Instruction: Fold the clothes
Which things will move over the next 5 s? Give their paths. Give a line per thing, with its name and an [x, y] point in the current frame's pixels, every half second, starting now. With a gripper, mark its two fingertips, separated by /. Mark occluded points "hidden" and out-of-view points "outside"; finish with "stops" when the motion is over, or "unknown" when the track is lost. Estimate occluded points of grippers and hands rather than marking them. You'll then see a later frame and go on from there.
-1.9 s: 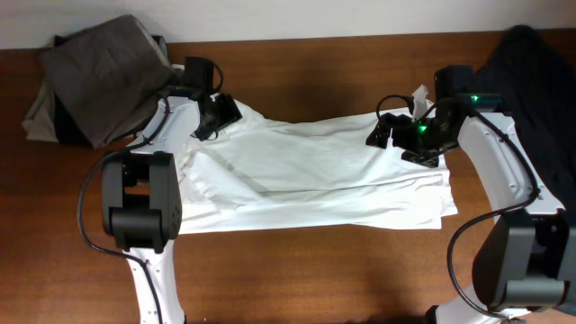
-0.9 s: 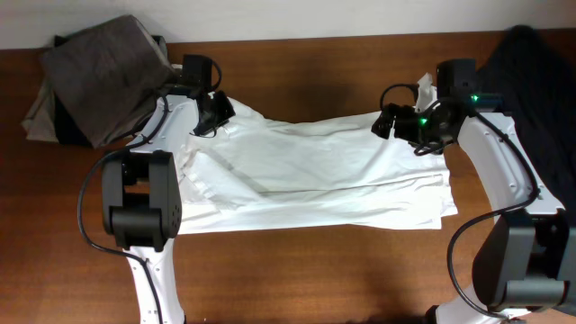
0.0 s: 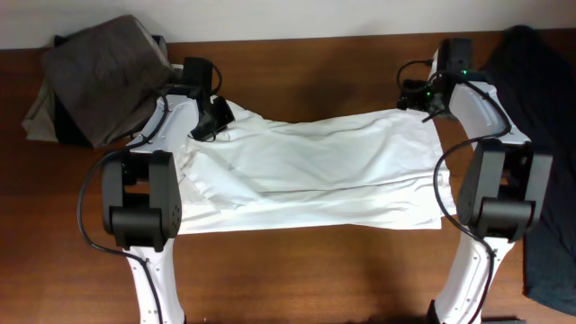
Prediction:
white t-shirt: [308, 169] [308, 169] [308, 169] [306, 175] [305, 181] [303, 187] [302, 188] [301, 190] stops
robot's left gripper: [223, 126]/[223, 126] [224, 126]/[224, 126] [224, 124]/[224, 124] [221, 112]/[221, 112] [200, 134]/[200, 134] [189, 160]/[189, 160] [193, 192]/[193, 192] [169, 198]/[211, 187] [183, 184]/[220, 175] [245, 179]/[245, 179] [223, 195]/[223, 195]
robot's right gripper: [404, 101]/[440, 108] [407, 105]/[433, 110] [416, 108]/[426, 110] [428, 113]/[429, 113] [436, 119]/[436, 119] [437, 147]/[437, 147] [440, 165]/[440, 165] [438, 171]/[439, 172] [437, 168]/[461, 174] [391, 183]/[391, 183] [396, 191]/[396, 191]

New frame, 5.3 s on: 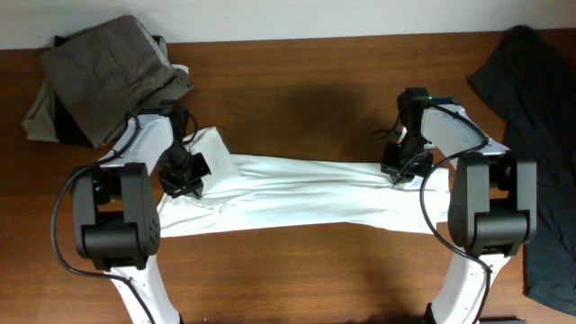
white t-shirt: [298, 193] [284, 193] [270, 194] [258, 194] [258, 194] [258, 194] [271, 192] [286, 188] [274, 189] stops
robot's left gripper: [200, 198]/[200, 197] [122, 197]/[160, 171] [125, 194]/[163, 165] stops
robot's right gripper: [395, 182]/[395, 182] [416, 151]/[454, 163] [410, 175]/[441, 190] [377, 192]/[404, 200] [403, 173]/[436, 186] [389, 183]/[418, 195] [398, 202]/[398, 202] [394, 167]/[394, 167] [347, 176]/[372, 178] [375, 161]/[375, 161] [364, 182]/[364, 182]

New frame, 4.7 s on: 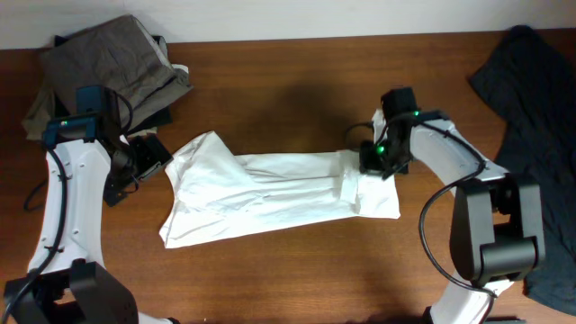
white t-shirt: [274, 189] [273, 192] [273, 192] [273, 192] [294, 190] [297, 189] [287, 190] stops
robot's right gripper: [363, 173]/[364, 173] [364, 160]/[378, 162] [393, 170]/[428, 181] [379, 190]/[391, 196] [412, 188]/[412, 188] [376, 175]/[377, 175] [321, 188]/[341, 188] [384, 149]/[386, 149] [343, 170]/[343, 170] [357, 164]/[357, 164] [347, 194]/[348, 194]

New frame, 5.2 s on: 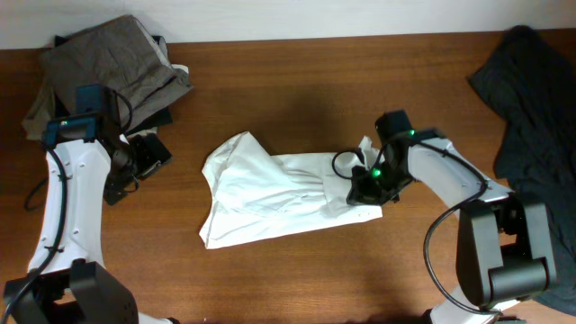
white t-shirt: [284, 190] [288, 191] [289, 191] [290, 191] [293, 191] [296, 191] [256, 190] [277, 181] [289, 183] stops
robot's left gripper: [129, 193]/[166, 163] [129, 193]/[166, 164] [129, 193]/[166, 164] [161, 187]/[195, 163] [203, 196]/[227, 178] [241, 193]/[251, 187] [192, 195]/[192, 195] [267, 158]/[267, 158] [288, 172]/[312, 173] [233, 183]/[260, 180] [258, 212]/[286, 212]
robot's right gripper: [348, 202]/[351, 203] [355, 217]/[355, 217] [335, 175]/[339, 176] [339, 140]/[370, 146] [342, 143]/[375, 149] [333, 148]/[366, 152] [339, 163]/[373, 166] [331, 190]/[360, 194] [329, 191]/[358, 197] [356, 142]/[367, 145] [323, 154]/[344, 160]

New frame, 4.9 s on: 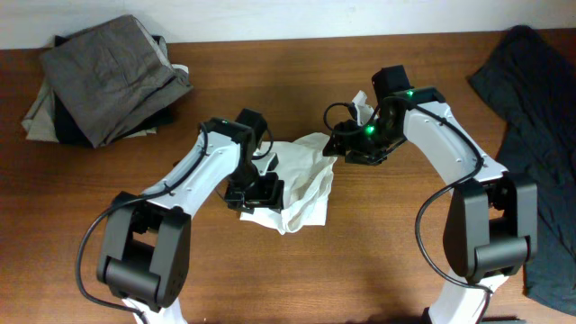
white t-shirt: [291, 183] [292, 185] [296, 181] [297, 181] [297, 181] [297, 181] [297, 182] [298, 182] [305, 183] [312, 175] [270, 120]
robot's left gripper: [255, 212]/[282, 211] [295, 221]/[321, 226] [300, 219]/[325, 227] [237, 188]/[264, 185] [232, 193]/[260, 190] [232, 192]/[260, 189] [229, 176]/[266, 174] [246, 173]/[276, 168] [269, 178]/[295, 165] [297, 173]/[297, 173] [249, 103]/[249, 103]
robot's right gripper: [324, 153]/[345, 160] [322, 149]/[327, 151] [334, 131]/[369, 142] [317, 140]/[317, 140] [354, 145]/[354, 145] [317, 181]/[321, 181] [351, 176]/[368, 180] [338, 171]/[373, 179] [339, 172]/[373, 180] [344, 176]/[377, 185] [357, 176]/[390, 188]

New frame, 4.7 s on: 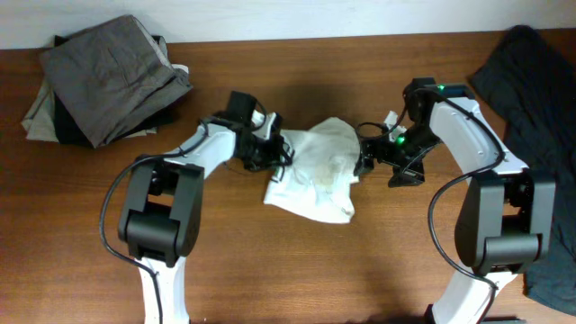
white t-shirt: [315, 170] [240, 86] [171, 39] [135, 49] [108, 59] [106, 59] [105, 62] [111, 69] [115, 76] [119, 81] [124, 84]
robot's left gripper: [290, 160]/[290, 160] [227, 82]/[227, 82] [146, 12]/[146, 12] [91, 68]/[92, 68] [70, 80]/[75, 77] [67, 105]/[94, 88] [91, 110]/[114, 96] [91, 91]/[92, 90] [72, 83]/[98, 65] [148, 83]/[148, 83] [75, 39]/[75, 39]

